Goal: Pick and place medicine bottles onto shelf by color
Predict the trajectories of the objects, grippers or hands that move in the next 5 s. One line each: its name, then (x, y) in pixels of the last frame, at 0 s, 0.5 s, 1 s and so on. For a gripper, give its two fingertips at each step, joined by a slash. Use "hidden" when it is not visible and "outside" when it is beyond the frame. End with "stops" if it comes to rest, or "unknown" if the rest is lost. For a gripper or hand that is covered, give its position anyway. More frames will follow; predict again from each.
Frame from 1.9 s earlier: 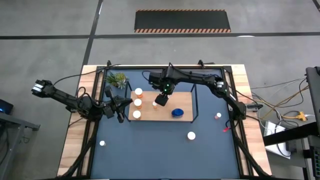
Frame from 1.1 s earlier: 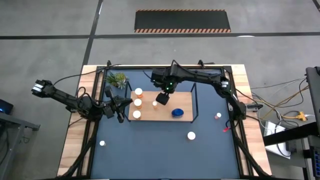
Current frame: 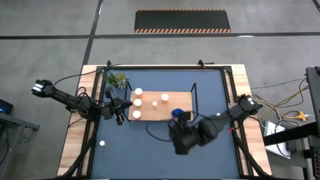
large orange bottle with white cap: hidden hidden (191, 136) (191, 136) (191, 136) (191, 137) (185, 143) (174, 132) (166, 116) (159, 112) (158, 114)
robot's right gripper: (172, 135)/(173, 126) (185, 149)/(187, 136) (190, 150)/(193, 138) (192, 144)/(195, 134) (190, 143)/(193, 134) (188, 142)/(190, 136) (183, 149)/(185, 142) (173, 137)/(175, 129) (163, 117)/(165, 110) (157, 116)/(158, 109) (157, 116)/(158, 109)

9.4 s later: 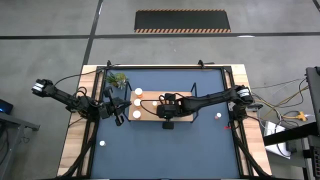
robot's left gripper: (131, 103)/(131, 103) (131, 105)/(131, 105) (128, 122)/(128, 122) (123, 89)/(123, 89) (111, 104)/(112, 104) (108, 110)/(109, 111) (105, 108)/(111, 111) (107, 109)/(113, 112) (107, 109)/(113, 112) (108, 110)/(111, 112) (106, 109)/(108, 110)
robot's right gripper: (161, 111)/(161, 111) (166, 122)/(166, 122) (169, 131)/(169, 131) (178, 129)/(178, 128) stops

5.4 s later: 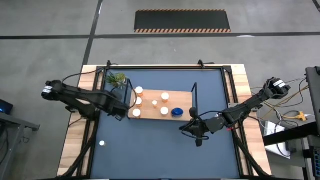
small orange bottle with white cap: hidden (134, 131) (157, 111) hidden hidden hidden hidden hidden hidden hidden (154, 99)
robot's left gripper: (112, 107)/(114, 109) (130, 123)/(131, 126) (157, 109)/(157, 112) (156, 82)/(157, 86) (152, 85)/(153, 88) (152, 88)/(153, 90) (152, 88)/(153, 91) (152, 89)/(153, 93) (151, 88)/(152, 93) (153, 89)/(154, 93) (155, 92)/(155, 93)

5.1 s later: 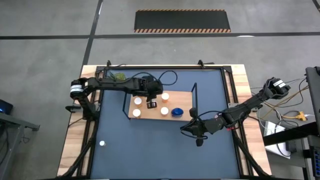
small orange bottle with white cap: (154, 99) (153, 97) hidden hidden hidden (154, 92) stops
robot's left gripper: (155, 93)/(155, 93) (154, 88)/(154, 88) (154, 90)/(154, 90) (154, 90)/(154, 90) (156, 93)/(156, 93) (154, 102)/(154, 103) (155, 102)/(155, 102) (155, 99)/(155, 99) (154, 98)/(154, 98) (158, 118)/(158, 118) (144, 143)/(144, 143)

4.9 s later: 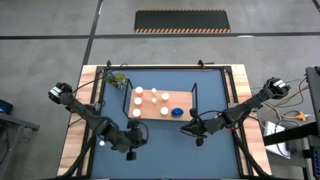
robot's left gripper: (148, 142)/(147, 142) (117, 147)/(117, 148) (101, 143)/(105, 146) (100, 140)/(106, 144) (103, 143)/(106, 145) (122, 152)/(125, 154) (150, 135)/(151, 138) (152, 113)/(153, 116) (153, 109)/(153, 112) stops

